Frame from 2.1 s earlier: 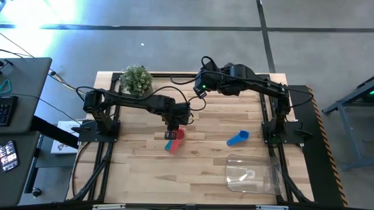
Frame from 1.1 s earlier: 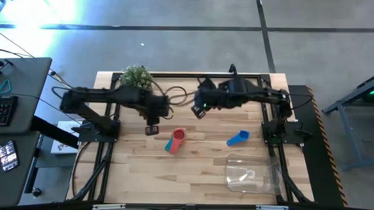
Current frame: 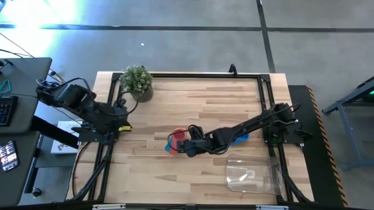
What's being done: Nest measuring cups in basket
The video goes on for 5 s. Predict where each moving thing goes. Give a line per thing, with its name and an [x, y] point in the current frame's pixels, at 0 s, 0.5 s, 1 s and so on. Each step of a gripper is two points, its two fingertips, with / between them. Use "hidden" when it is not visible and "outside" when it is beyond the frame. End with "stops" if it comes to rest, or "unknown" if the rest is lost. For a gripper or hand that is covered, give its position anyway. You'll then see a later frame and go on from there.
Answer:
robot's left gripper: [132, 128]/[132, 130] [130, 128]/[129, 130] [130, 128]/[129, 130] [130, 128]/[129, 130] [130, 128]/[129, 130] [131, 126]/[130, 128] [131, 125]/[131, 127] [132, 121]/[132, 124] [133, 118]/[134, 120] [134, 114]/[135, 116] [135, 111]/[136, 113]
robot's right gripper: [181, 146]/[184, 146] [177, 151]/[181, 151] [178, 148]/[181, 149] [175, 147]/[178, 148] [175, 148]/[178, 148] [183, 146]/[186, 145] [199, 127]/[201, 124] [201, 127]/[202, 123] [204, 125]/[204, 121] [228, 127]/[228, 124] [243, 130]/[244, 127]

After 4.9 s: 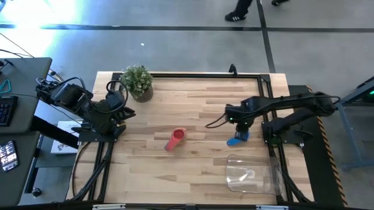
blue measuring cup: [238, 138] [238, 138] [238, 138] [237, 138] [236, 138] [227, 135] [205, 114] [188, 85] [180, 103] [174, 119] [171, 130]
robot's right gripper: [239, 130]/[240, 127] [247, 131]/[248, 128] [244, 130]/[245, 127] [244, 132]/[245, 128] [243, 132]/[244, 132] [237, 131]/[237, 131] [214, 112]/[214, 112] [194, 84]/[194, 84] [181, 95]/[181, 95] [177, 113]/[177, 113] [176, 122]/[176, 122]

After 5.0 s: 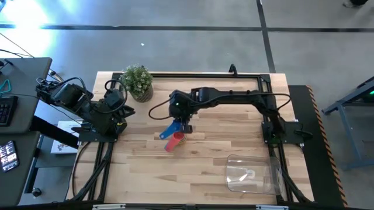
blue measuring cup: [171, 130] [174, 139] stops
robot's left gripper: [134, 109]/[135, 111] [134, 109]/[135, 111] [134, 109]/[135, 111] [134, 109]/[135, 111] [134, 110]/[135, 111] [134, 110]/[135, 112] [133, 113]/[134, 117] [132, 111]/[134, 117] [142, 117]/[145, 123] [155, 113]/[159, 118] [162, 114]/[166, 119]
robot's right gripper: [176, 122]/[176, 122] [178, 129]/[178, 129] [178, 130]/[178, 130] [178, 131]/[178, 130] [179, 131]/[178, 128] [184, 127]/[184, 123] [188, 107]/[190, 103] [202, 92]/[205, 90] [210, 95]/[213, 93] [213, 95]/[216, 93] [214, 97]/[217, 94]

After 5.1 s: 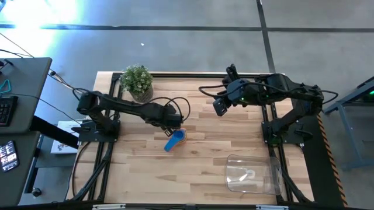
blue measuring cup: [175, 140] [175, 141] [180, 145] [186, 149] [189, 151] [190, 151] stops
coral red measuring cup: [176, 139] [176, 141] [181, 145] [187, 149] [190, 151] [191, 151] stops
nested larger measuring cups with teal handle: [176, 139] [177, 141] [182, 145] [188, 149] [190, 151] [191, 151] stops
robot's left gripper: [162, 115]/[166, 120] [163, 124]/[167, 129] [170, 132]/[174, 137] [179, 140]/[182, 145] [179, 146]/[181, 152] [184, 151]/[186, 157] [186, 151]/[187, 157] [185, 143]/[185, 150] [173, 119]/[173, 126] [153, 116]/[152, 123] [142, 117]/[140, 124]
robot's right gripper: [214, 97]/[217, 95] [214, 98]/[217, 96] [214, 99]/[217, 96] [214, 99]/[217, 96] [214, 99]/[217, 96] [214, 98]/[217, 96] [214, 98]/[217, 97] [214, 99]/[218, 97] [212, 109]/[215, 107] [202, 109]/[206, 108] [177, 108]/[179, 107]

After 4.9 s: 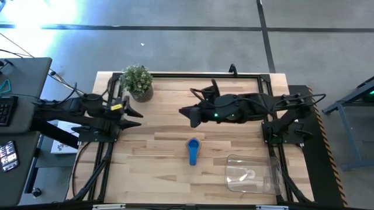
robot's left gripper: [144, 117]/[142, 124] [139, 118]/[137, 125] [145, 123]/[143, 129] [148, 125]/[146, 131] stops
robot's right gripper: [180, 109]/[183, 108] [173, 112]/[175, 111] [166, 119]/[168, 118] [162, 115]/[163, 113] [169, 99]/[170, 96] [181, 85]/[183, 83] [177, 99]/[180, 98] [173, 124]/[176, 124] [184, 138]/[188, 138] [187, 149]/[191, 149] [187, 156]/[195, 155]

